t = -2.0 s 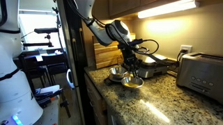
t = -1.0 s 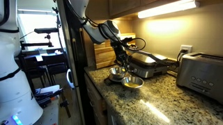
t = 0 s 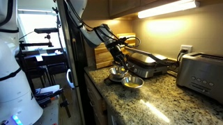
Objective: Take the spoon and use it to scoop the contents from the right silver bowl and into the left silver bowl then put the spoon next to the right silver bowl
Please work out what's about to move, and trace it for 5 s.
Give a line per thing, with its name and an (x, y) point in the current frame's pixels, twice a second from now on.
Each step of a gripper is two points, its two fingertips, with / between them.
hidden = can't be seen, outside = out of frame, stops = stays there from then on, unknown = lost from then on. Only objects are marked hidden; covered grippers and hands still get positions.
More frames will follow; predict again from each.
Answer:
metal spoon: (129, 69) (130, 68) (130, 68) (129, 67) (130, 66) (130, 65) (129, 64) (128, 65) (127, 65) (127, 65) (126, 64)

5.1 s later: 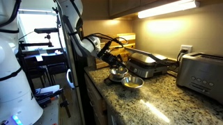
metal spoon: (125, 64) (124, 59) (123, 56) (123, 53) (122, 51) (122, 50) (122, 50) (122, 51) (125, 53) (127, 55) (128, 60)
gripper: (126, 67)/(125, 68) (124, 63)/(124, 63) (124, 60)/(123, 61) (124, 58)/(123, 58) (123, 56)/(123, 56) (123, 55)/(123, 56) (123, 55)/(123, 56) (123, 55)/(123, 56) (125, 57)/(125, 58) (127, 58)/(127, 59) (127, 62)/(126, 63)

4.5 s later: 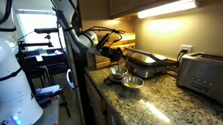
metal spoon: (127, 55) (128, 60) (129, 64) (133, 68) (133, 70) (133, 73) (133, 75) (132, 77) (131, 79) (129, 78) (132, 76)
gripper: (127, 58)/(127, 59) (127, 62)/(126, 63) (129, 65)/(128, 66) (132, 67)/(131, 68) (132, 67)/(132, 68) (132, 68)/(131, 69) (135, 69)/(134, 70) (139, 74)/(138, 74) (139, 74)/(138, 75) (132, 75)/(131, 75) (139, 71)/(138, 71)

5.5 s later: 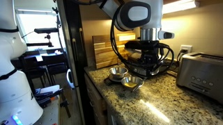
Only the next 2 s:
metal spoon: (141, 83) (147, 91) (149, 100) (149, 105) (150, 106)
gripper: (150, 78)/(149, 78) (154, 88)/(153, 87) (157, 98)/(155, 97) (158, 101)/(155, 99) (167, 99)/(154, 94)

